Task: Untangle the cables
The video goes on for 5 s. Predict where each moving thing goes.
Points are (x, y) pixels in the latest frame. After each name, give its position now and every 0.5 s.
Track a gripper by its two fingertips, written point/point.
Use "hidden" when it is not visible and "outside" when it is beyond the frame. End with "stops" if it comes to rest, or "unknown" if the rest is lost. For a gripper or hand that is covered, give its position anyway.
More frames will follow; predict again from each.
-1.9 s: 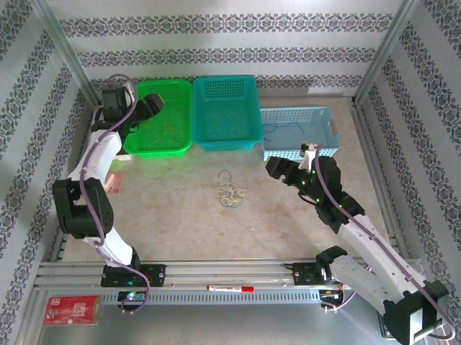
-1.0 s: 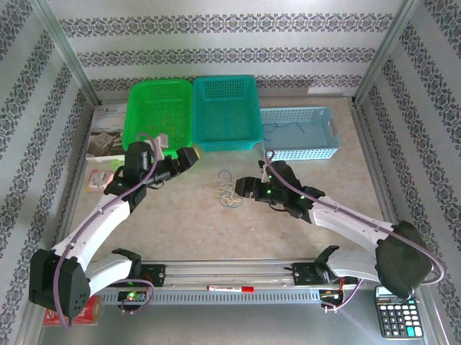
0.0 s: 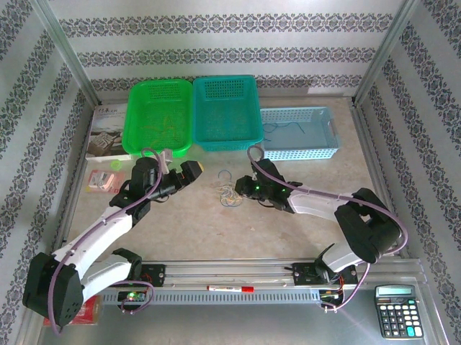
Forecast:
white cable: (233, 193) (235, 190) (237, 182) (239, 177) (239, 177) (238, 176) (233, 172) (233, 172) (232, 171) (230, 168) (229, 158)
yellow cable: (228, 195) (228, 195) (229, 195) (232, 198) (234, 200) stops
blue cable: (229, 190) (230, 190) (230, 189) (234, 193) (236, 195) stops
looped white cable: (230, 195) (230, 195) (231, 195) (235, 197) (237, 200) stops
robot's left gripper: (188, 178)/(202, 168) (191, 180)/(206, 171) (194, 183)/(209, 174) (194, 181)/(210, 172) (194, 154)/(208, 148) (197, 169)/(210, 162) (210, 171)/(218, 166) (214, 170)/(221, 167) (215, 170)/(220, 168) (218, 169)/(218, 169) (214, 147)/(214, 147)
robot's right gripper: (237, 186)/(239, 187) (240, 171)/(240, 171) (241, 164)/(242, 164) (240, 158)/(240, 158) (241, 165)/(241, 165) (241, 163)/(242, 163) (237, 159)/(237, 159) (232, 160)/(232, 160) (230, 160)/(230, 160) (231, 160)/(231, 160) (241, 167)/(241, 167)

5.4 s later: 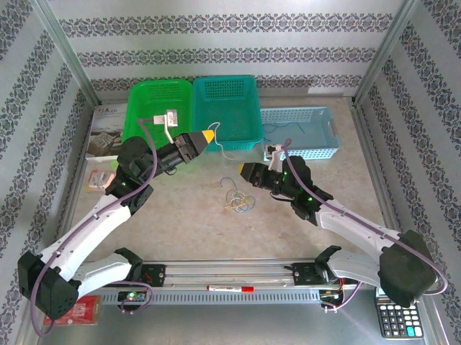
white cable: (227, 150) (232, 152) (228, 151) (223, 149) (228, 149) (228, 149) (229, 148) (227, 143) (233, 129) hidden hidden
robot's left gripper: (213, 133)/(213, 133) (214, 126)/(214, 126) (214, 126)/(214, 126) (214, 125)/(214, 125) (215, 126)/(215, 126) (217, 127)/(217, 127) (218, 126)/(218, 126) (202, 115)/(202, 115) (207, 102)/(208, 102) (204, 43)/(204, 43) (211, 21)/(211, 21)
robot's right gripper: (239, 167)/(242, 169) (238, 170)/(245, 173) (237, 172)/(245, 175) (235, 173)/(243, 176) (234, 170)/(241, 173) (234, 170)/(239, 173) (234, 170)/(235, 170) (265, 177)/(265, 177) (268, 175)/(268, 175) (262, 163)/(270, 170) (266, 162)/(274, 170)

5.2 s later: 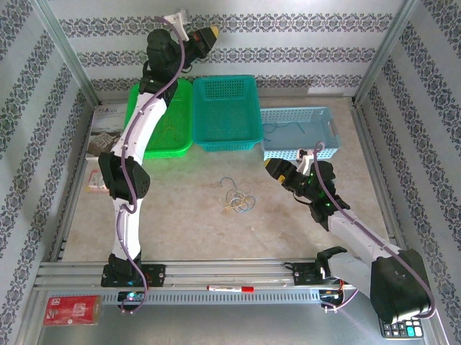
white cable: hidden (235, 115) (231, 121) (224, 118) stops
yellow cable: (236, 202) (236, 202) (236, 202) (236, 202) (236, 202) (234, 199) (226, 183) (222, 190) (224, 196) stops
blue cable: (238, 196) (238, 196) (238, 196) (238, 196) (238, 196) (237, 194) (236, 183) (237, 196) (238, 199) stops
looped white cable: (238, 201) (238, 201) (238, 201) (238, 201) (238, 201) (238, 198) (237, 181) (239, 194) (240, 206) (240, 213) (240, 213)
robot's left gripper: (215, 30)/(215, 30) (219, 76)/(219, 76) (209, 74)/(224, 69) (191, 126)/(206, 121) (182, 169)/(195, 161) (183, 171)/(196, 162) (186, 170)/(198, 159) (191, 164)/(200, 154) (192, 165)/(201, 154) (187, 169)/(199, 158) (169, 168)/(183, 157)
robot's right gripper: (265, 162)/(273, 170) (271, 165)/(278, 172) (267, 168)/(276, 174) (251, 176)/(266, 177) (244, 189)/(257, 188) (248, 190)/(251, 189) (241, 166)/(241, 166) (242, 180)/(242, 180) (253, 194)/(263, 193) (228, 184)/(239, 182) (212, 188)/(225, 185)

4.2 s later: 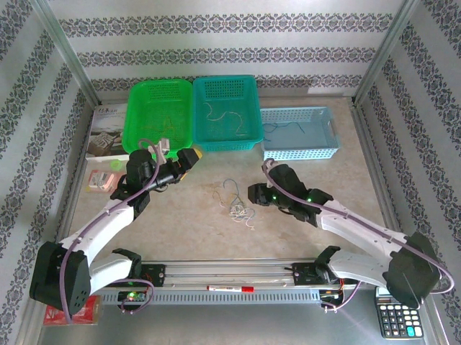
yellow cable: (225, 199) (225, 199) (225, 199) (225, 199) (225, 199) (225, 199) (225, 199) (225, 195) (225, 172) (219, 148) (197, 139)
robot's left gripper: (191, 165)/(201, 155) (180, 169)/(193, 158) (166, 167)/(180, 156) (193, 174)/(208, 171) (212, 187)/(223, 188) (214, 191)/(224, 192) (215, 192)/(223, 193) (220, 190)/(220, 190) (227, 155)/(228, 155) (222, 137)/(222, 137) (182, 117)/(182, 117)
robot's right gripper: (250, 191)/(260, 190) (219, 187)/(230, 184) (212, 190)/(224, 186) (222, 185)/(235, 183) (242, 195)/(255, 194) (246, 196)/(259, 195) (242, 199)/(254, 198) (239, 209)/(251, 208) (240, 210)/(250, 209) (239, 209)/(251, 209) (239, 200)/(251, 199)

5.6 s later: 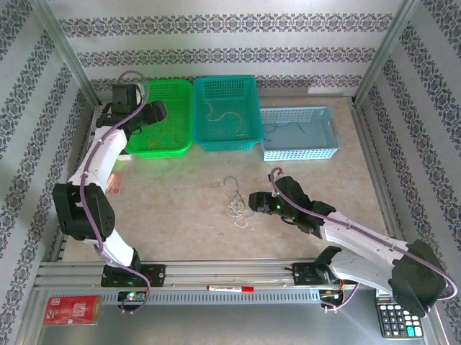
robot's left gripper: (143, 116)/(161, 110) (150, 125)/(172, 117) (194, 170)/(215, 168) (204, 184)/(226, 184) (210, 179)/(232, 183) (218, 181)/(228, 184) (221, 183)/(226, 185) (222, 183)/(223, 183) (227, 163)/(227, 163) (233, 165)/(233, 165) (238, 169)/(238, 169)
robot's right gripper: (251, 198)/(265, 199) (251, 200)/(265, 201) (263, 174)/(278, 176) (266, 171)/(287, 175) (266, 193)/(285, 199) (264, 196)/(280, 201) (265, 195)/(281, 199) (265, 193)/(281, 197) (261, 189)/(278, 191) (250, 180)/(267, 176) (241, 171)/(254, 166)

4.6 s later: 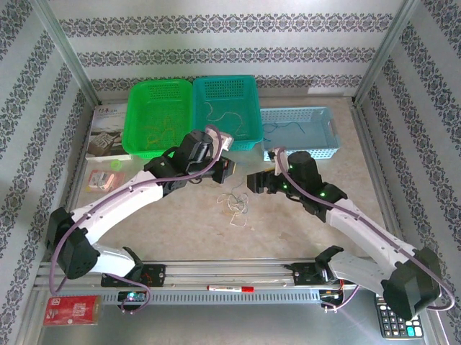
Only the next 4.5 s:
blue cable: (238, 190) (238, 190) (239, 181) (242, 172) (243, 157) (243, 127) (267, 93) (292, 61) (296, 60) (289, 86)
looped white cable: (235, 206) (235, 206) (235, 206) (235, 204) (234, 199) (231, 193) (227, 207) (224, 210) stops
robot's left gripper: (234, 166)/(234, 166) (239, 169)/(239, 169) (217, 158)/(234, 167) (221, 167)/(237, 177) (240, 160)/(248, 165) (242, 176)/(244, 177) (237, 185)/(238, 186) (233, 189)/(236, 190) (230, 173)/(243, 180) (223, 162)/(242, 170)
robot's right gripper: (247, 177)/(263, 173) (241, 168)/(248, 166) (248, 158)/(248, 158) (248, 145)/(248, 145) (244, 141)/(244, 141) (252, 111)/(252, 111) (280, 77)/(280, 77) (318, 35)/(318, 35) (314, 40)/(314, 40) (306, 52)/(306, 52)

